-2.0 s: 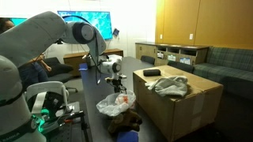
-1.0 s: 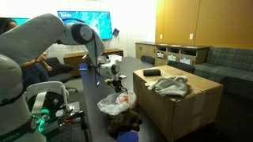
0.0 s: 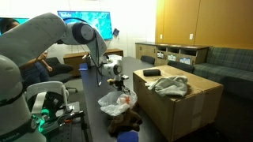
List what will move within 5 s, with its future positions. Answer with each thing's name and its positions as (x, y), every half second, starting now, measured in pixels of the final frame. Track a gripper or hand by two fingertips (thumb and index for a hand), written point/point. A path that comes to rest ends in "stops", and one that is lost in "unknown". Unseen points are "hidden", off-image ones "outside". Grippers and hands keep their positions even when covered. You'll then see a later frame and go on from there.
human hand on the left: (45, 52)/(47, 54) (45, 51)/(47, 53) (44, 49)/(46, 51) (45, 48)/(48, 50) (48, 51)/(50, 54) (49, 53)/(52, 56) (49, 55)/(51, 57) (50, 57)/(52, 59) (49, 58)/(52, 59) (49, 53)/(51, 55) (49, 48)/(51, 50)
gripper: (121, 100)/(121, 99) (119, 95)/(119, 94) (118, 95)/(118, 95) (118, 92)/(116, 90) (116, 88)/(112, 85) (121, 88)/(117, 86) (124, 90)/(119, 88) (123, 92)/(118, 90) (126, 94)/(121, 92) (125, 95)/(122, 94) (121, 92)/(120, 92)

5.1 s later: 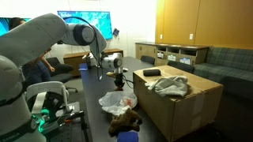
red plush vegetable with green leaves: (117, 91) (117, 79) (117, 67) (120, 56) (138, 48) (153, 49) (161, 57) (169, 64) (178, 67) (176, 70) (174, 71)
human hand on the left: (49, 47)/(51, 49) (53, 42)/(56, 44) (58, 36)/(61, 38) (64, 31)/(68, 34) (76, 36)/(79, 38) (82, 45)/(85, 47) (84, 51)/(86, 54) (84, 54)/(87, 57) (83, 56)/(85, 58) (76, 48)/(79, 50) outside
human hand on the right: (55, 69)/(53, 71) (57, 69)/(56, 72) (60, 70)/(58, 72) (62, 70)/(61, 73) (63, 71)/(62, 73) stops
gripper: (121, 91)/(120, 91) (116, 79)/(115, 79) (116, 65)/(115, 64) (124, 54)/(123, 53) (144, 44)/(143, 44) (161, 48)/(159, 47) (167, 57)/(166, 56) (176, 65)/(175, 63) (184, 68)/(184, 66) (182, 70)/(181, 63) (179, 64)/(176, 56)

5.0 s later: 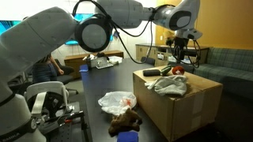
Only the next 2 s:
human hand on the right: (64, 72)/(62, 74) (61, 72)/(59, 75) (57, 73)/(55, 76) (49, 76)/(47, 78) (42, 78)/(40, 81)
gripper: (179, 64)/(176, 56) (169, 65)/(163, 58) (154, 72)/(149, 64) (138, 80)/(135, 71) (122, 91)/(123, 81)

